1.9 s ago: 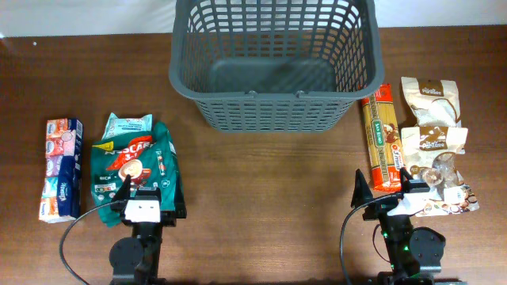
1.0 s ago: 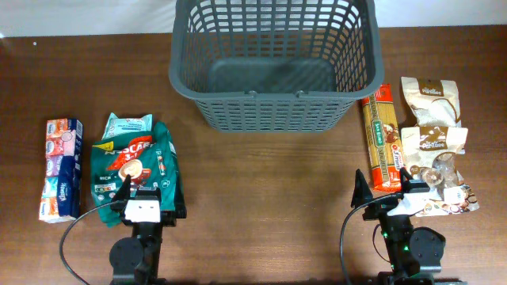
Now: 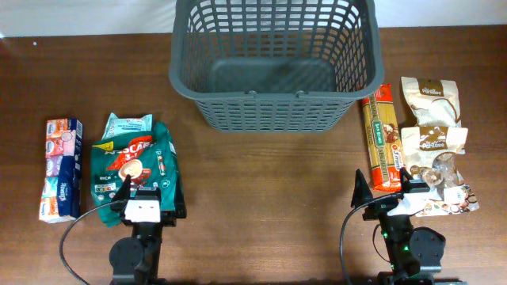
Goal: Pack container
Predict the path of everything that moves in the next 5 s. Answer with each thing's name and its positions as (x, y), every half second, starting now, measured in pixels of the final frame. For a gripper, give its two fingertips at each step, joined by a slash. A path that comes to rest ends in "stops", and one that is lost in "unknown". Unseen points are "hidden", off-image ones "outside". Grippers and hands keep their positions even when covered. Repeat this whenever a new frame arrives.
robot's left gripper: (133, 176)/(177, 177) (120, 173)/(170, 176) (92, 185)/(155, 195) (74, 214)/(143, 224) (36, 258)/(111, 253) (29, 258)/(106, 254) (32, 255)/(108, 255) (32, 255)/(108, 255) (32, 255)/(108, 255) (57, 247)/(117, 235) (129, 175)/(174, 166)
robot's right gripper: (359, 171)/(398, 169) (380, 170)/(428, 162) (422, 283)/(493, 258) (475, 229)/outside (496, 177)/outside (462, 166)/outside (450, 143)/(495, 171) (430, 133)/(468, 152) stops

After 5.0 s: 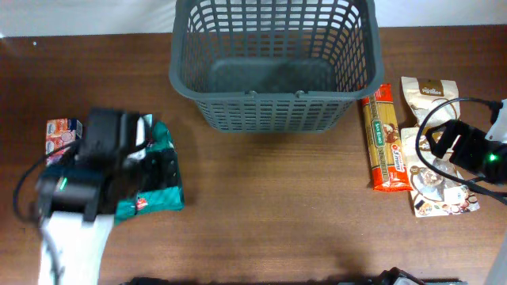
green Nescafe coffee bag: (136, 174) (136, 174) (136, 174) (136, 174) (135, 174) (133, 173) (131, 173) (104, 125) (125, 49) (242, 27) (272, 54)
grey plastic basket: (276, 57) (276, 57) (276, 57) (276, 57) (276, 57) (276, 57) (276, 57) (276, 57) (276, 57) (276, 57) (270, 67)
robot's left gripper: (129, 175)/(174, 166) (135, 164)/(175, 148) (135, 167)/(173, 147) (150, 184)/(186, 169) (152, 185)/(187, 172) (151, 183)/(170, 178) (156, 178)/(158, 178) (141, 141)/(144, 140) (77, 58)/(82, 56) (257, 11)/(262, 13) (267, 76)/(269, 78)

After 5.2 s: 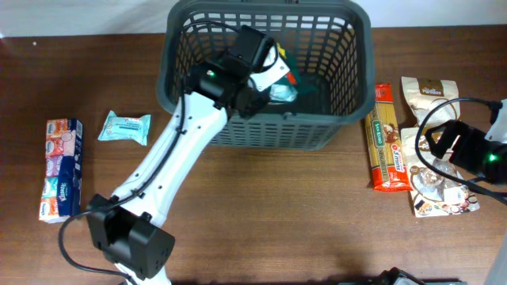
green Nescafe coffee bag: (260, 79) (249, 93) stops
Kleenex tissue multipack: (61, 170) (61, 170) (61, 170) (61, 170) (61, 170) (61, 170) (60, 165) (61, 116) (132, 9) (243, 49) (283, 89)
robot's left gripper: (250, 86)/(253, 89) (224, 6)/(261, 36) (67, 74)/(110, 59) (55, 132)/(96, 123) (41, 141)/(81, 137) (33, 171)/(74, 169) (61, 177)/(74, 175) (46, 115)/(52, 114) outside (264, 58)/(266, 65) (254, 21)/(266, 63)

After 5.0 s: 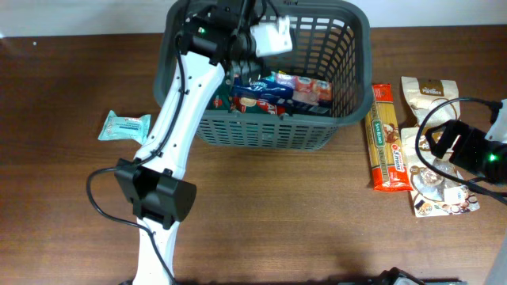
small teal wipes packet: (125, 128) (125, 128) (125, 128) (125, 128) (126, 127) (128, 123) (179, 70) (251, 42) (252, 74) stops
robot's left gripper: (256, 27)/(266, 69) (64, 42)/(98, 34) (126, 99)/(129, 93) (128, 123)/(132, 97) (130, 139)/(139, 116) (131, 121)/(132, 119) outside (244, 56)/(245, 58) (233, 31)/(254, 63) (63, 21)/outside outside/(29, 65)

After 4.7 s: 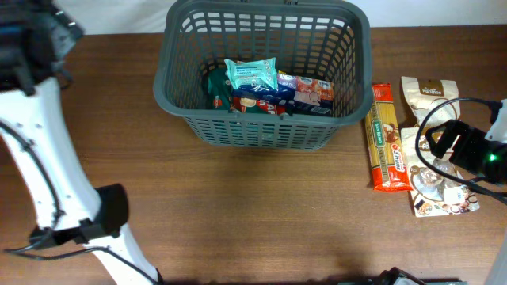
beige and brown Pantree pouch: (437, 171) (437, 171) (437, 171) (437, 171) (437, 171) (437, 171) (437, 170) (441, 157) (393, 103) (308, 29) (276, 28)
robot's left gripper: (13, 70)/(52, 28) outside/(20, 87) outside/(6, 96) outside/(6, 98) outside outside outside outside outside outside outside
robot's right gripper: (428, 133)/(466, 151) (445, 133)/(490, 150) (482, 109)/outside (440, 136)/(481, 141) (450, 159)/(489, 168) (433, 172)/(470, 170) (426, 177)/(458, 174) (434, 172)/(437, 172) outside outside (259, 28)/(258, 27)

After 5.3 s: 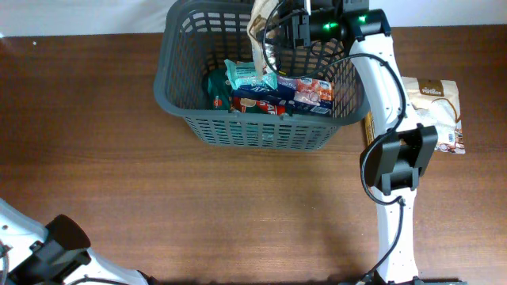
beige and brown Pantree pouch: (264, 38) (254, 69) (261, 61) (265, 58) (265, 58) (265, 58) (265, 58) (265, 58) (265, 58) (270, 57) (276, 55)
beige and brown Pantree pouch: (434, 115) (434, 115) (434, 115) (434, 115) (434, 115) (434, 114) (433, 111) (442, 90) (445, 22) (337, 48) (257, 91)
robot's right gripper: (257, 37)/(257, 31) (255, 39)/(263, 35) (326, 10)/outside (484, 70)/outside (446, 105)/(488, 113) (435, 102)/(473, 101) (425, 118)/(445, 118) (435, 113)/(435, 113) outside (282, 44)/(294, 31) (310, 24)/(346, 1)

